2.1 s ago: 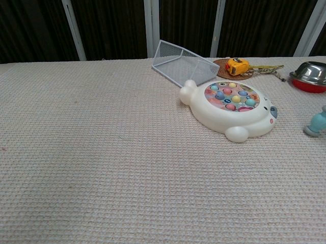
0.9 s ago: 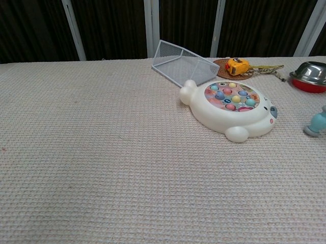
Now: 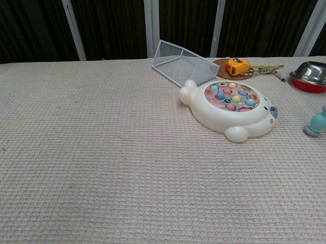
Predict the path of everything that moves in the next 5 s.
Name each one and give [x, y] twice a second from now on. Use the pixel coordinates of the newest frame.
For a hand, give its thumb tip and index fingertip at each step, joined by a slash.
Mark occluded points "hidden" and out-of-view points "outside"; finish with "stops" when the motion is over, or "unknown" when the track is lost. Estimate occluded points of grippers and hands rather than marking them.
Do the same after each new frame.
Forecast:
light blue toy hammer: [322, 123] [322, 123] [322, 123] [322, 123] [322, 123] [321, 122] [320, 119] [318, 111] [294, 88] [262, 81] [268, 87]
right robot hand: outside outside outside [325, 131]/[322, 113] [324, 130]/[319, 114] [325, 128]/[320, 114] [323, 125]/[321, 112] [319, 119]/[323, 108] [292, 95]/[296, 83] [261, 85]/[263, 75] [265, 89]/[266, 80]

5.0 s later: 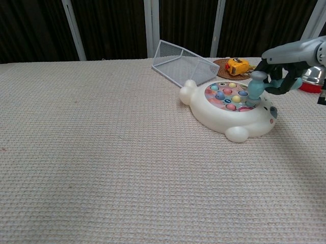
light blue toy hammer: [268, 87] [265, 85] [253, 84] [254, 83] [270, 81] [296, 90] [311, 111] [316, 118] [319, 123] stops
right robot hand: [265, 89]/[266, 80] [263, 87]/[264, 79] [250, 86]/[251, 77] [251, 85]/[252, 76] [268, 84]/[269, 74] [297, 94]/[297, 84] [313, 114]/[314, 104] [319, 122]/[318, 112] [322, 129]/[316, 116] [324, 130]/[313, 117] [323, 127]/[310, 115]

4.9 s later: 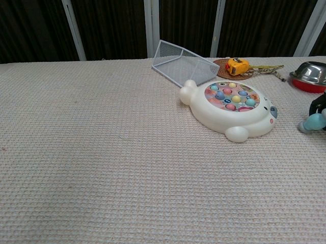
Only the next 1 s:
right robot hand: [323, 128]/[311, 116] [321, 125]/[308, 113] [325, 135]/[297, 101]

